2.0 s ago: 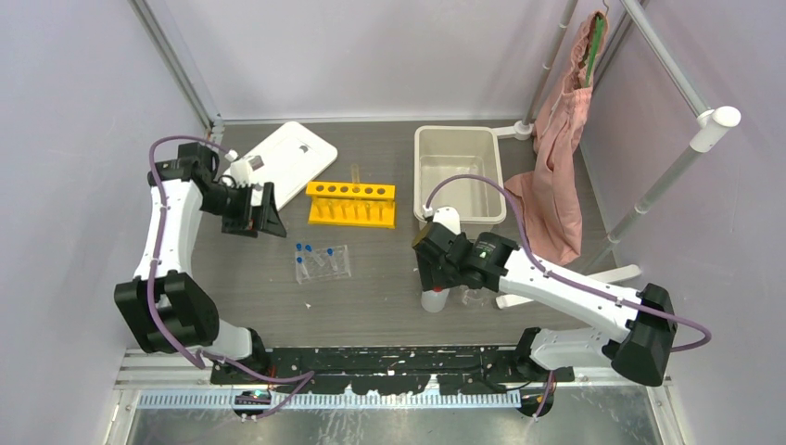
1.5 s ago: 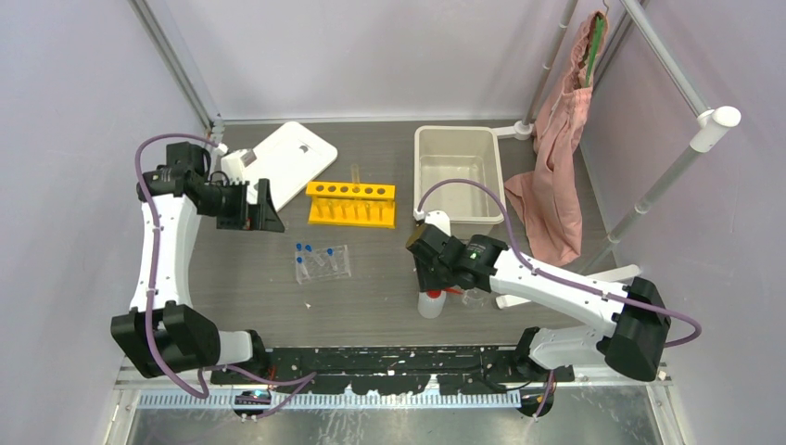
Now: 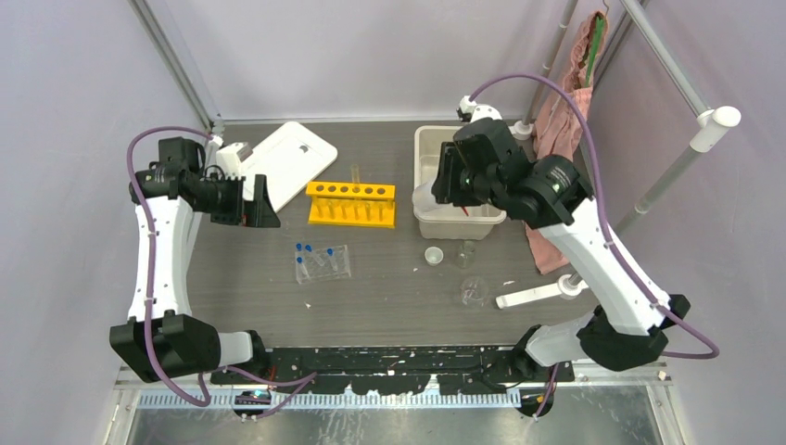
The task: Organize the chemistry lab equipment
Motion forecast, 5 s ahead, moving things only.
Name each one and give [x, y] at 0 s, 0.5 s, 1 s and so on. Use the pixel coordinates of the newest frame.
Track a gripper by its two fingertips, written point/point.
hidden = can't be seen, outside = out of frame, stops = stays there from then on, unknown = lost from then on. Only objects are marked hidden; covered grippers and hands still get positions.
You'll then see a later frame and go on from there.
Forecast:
wash bottle with red nozzle: [437, 197] [455, 195] [459, 204] [458, 203] [459, 197] [459, 191] [460, 189] stops
robot's right gripper: [435, 189]/[452, 189] [451, 181]/[466, 183] [442, 160]/[475, 164] [462, 164]/[486, 168] [458, 198]/[463, 199] [454, 160]/[460, 161] [443, 190]/[460, 191] [421, 255]/[434, 252] [419, 255]/[428, 252] [424, 260]/[424, 260] [412, 210]/[413, 210]

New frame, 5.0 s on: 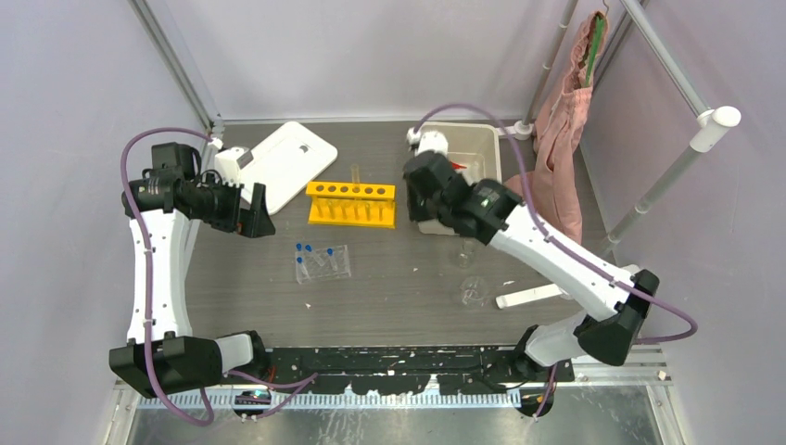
robot's right gripper: [412, 203]/[413, 203] [436, 155]/[437, 155] [434, 168]/[435, 168] [427, 173]/[437, 173] [444, 139]/[462, 141] [459, 244]/[472, 244] [460, 250]/[468, 250] [462, 247]/[466, 247] [464, 245]/[467, 245] [465, 248]/[469, 248] [461, 228]/[465, 229]

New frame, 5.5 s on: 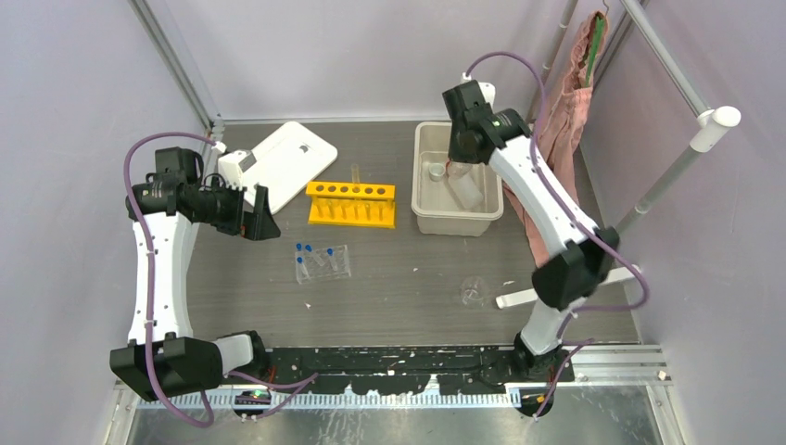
wash bottle with red nozzle: [463, 186] [463, 186] [451, 188] stops
small clear glass beaker: hidden [472, 162] [469, 178] [469, 179] hidden [470, 178] [470, 178] [470, 178] hidden hidden hidden
larger clear glass flask: [473, 291] [473, 291] [473, 291] [473, 291] [473, 291] [473, 291] hidden hidden hidden hidden [459, 208]
robot's right gripper: [461, 156]/[465, 157] [470, 157]/[473, 157] [470, 169]/[473, 169] [463, 164]/[481, 165] [439, 195]/[464, 194] [444, 287]/[467, 285] [455, 295]/[471, 295] [464, 292]/[464, 292] [460, 213]/[461, 213] [461, 189]/[461, 189] [454, 210]/[454, 210]

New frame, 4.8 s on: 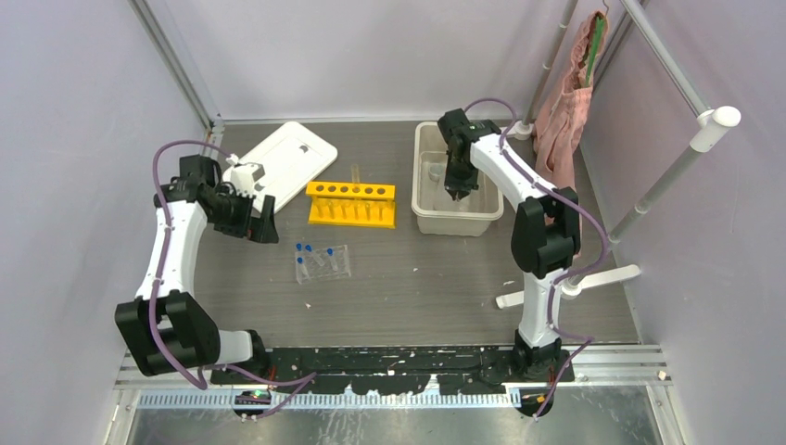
white bin lid: [281, 167] [281, 167] [281, 167] [281, 167] [281, 167] [280, 167] [257, 141] [288, 135] [323, 155] [332, 168] [332, 172]
robot's left gripper: [247, 231]/[277, 238] [252, 227]/[280, 236] [258, 221]/[279, 227] [271, 207]/[285, 213] [280, 207]/[286, 210] [284, 210]/[285, 211] [268, 188]/[268, 188] [265, 171]/[265, 171] [277, 196]/[277, 197] [284, 212]/[284, 213] [281, 219]/[282, 220]
robot's right gripper: [456, 199]/[456, 199] [454, 219]/[454, 219] [439, 218]/[458, 219] [445, 198]/[475, 201] [455, 211]/[482, 214] [457, 214]/[483, 217] [457, 213]/[483, 216] [429, 182]/[461, 172] [376, 210]/[388, 167] [356, 213]/[355, 174] [334, 203]/[331, 180]

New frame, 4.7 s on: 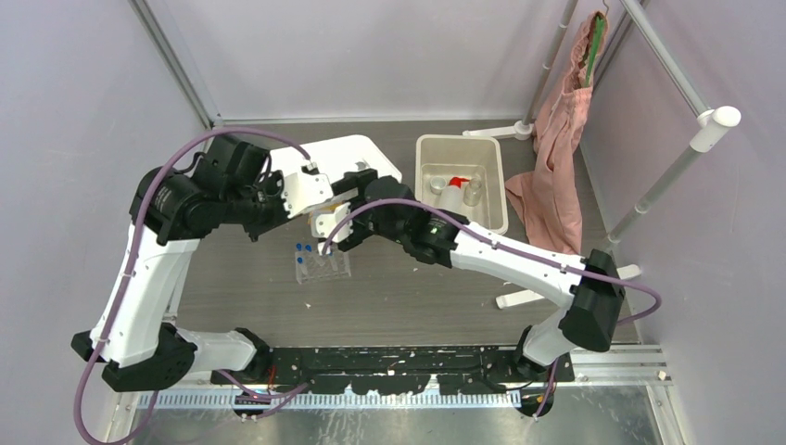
white bin lid: [334, 170] [331, 173] [318, 157] [386, 126] [465, 129] [464, 157] [467, 179] [469, 189] stops
robot's left gripper: [283, 217]/[283, 218] [280, 220]/[280, 221] [262, 166]/[286, 213] [236, 106]/[286, 145] [293, 138]/[327, 175] [320, 162]/[345, 198] [343, 169]/[365, 202] [356, 173]/[375, 204] [369, 177]/[386, 208] [389, 170]/[409, 197] [397, 177]/[419, 200]
robot's right gripper: [348, 211]/[344, 175] [331, 193]/[330, 187] [328, 184]/[329, 177] [384, 95]/[391, 91] [462, 138]/[466, 141] [469, 152]/[472, 157] [475, 171]/[488, 183] [485, 176]/[514, 195] [498, 188]/[530, 204] [490, 181]/[519, 197] [482, 176]/[508, 194]

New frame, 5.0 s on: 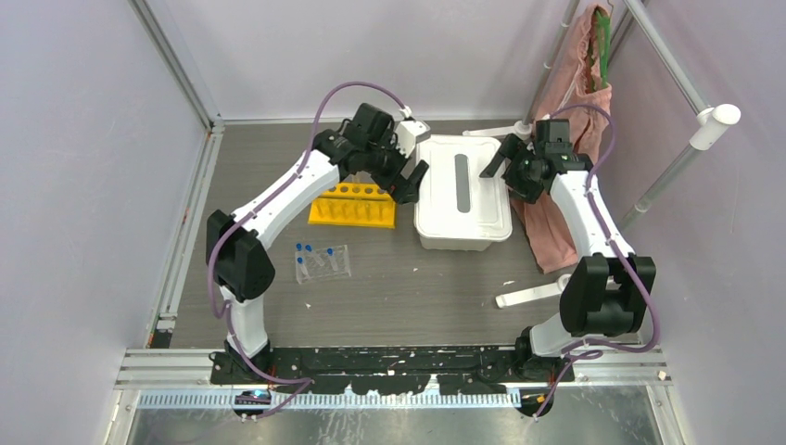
robot's left gripper: [398, 177]/[419, 200] [402, 177]/[424, 198] [401, 173]/[422, 196] [393, 180]/[410, 208] [391, 210]/[403, 240] [388, 180]/[405, 209] [253, 168]/[289, 185] [237, 237]/[272, 241] [254, 229]/[285, 231] [260, 218]/[290, 219] [267, 210]/[297, 212]
robot's right gripper: [482, 176]/[508, 194] [478, 177]/[505, 194] [484, 156]/[512, 171] [486, 142]/[511, 157] [482, 141]/[508, 155] [483, 152]/[513, 167] [503, 148]/[539, 163] [511, 219]/[546, 234] [521, 222]/[553, 239] [524, 222]/[555, 238] [515, 212]/[546, 226]

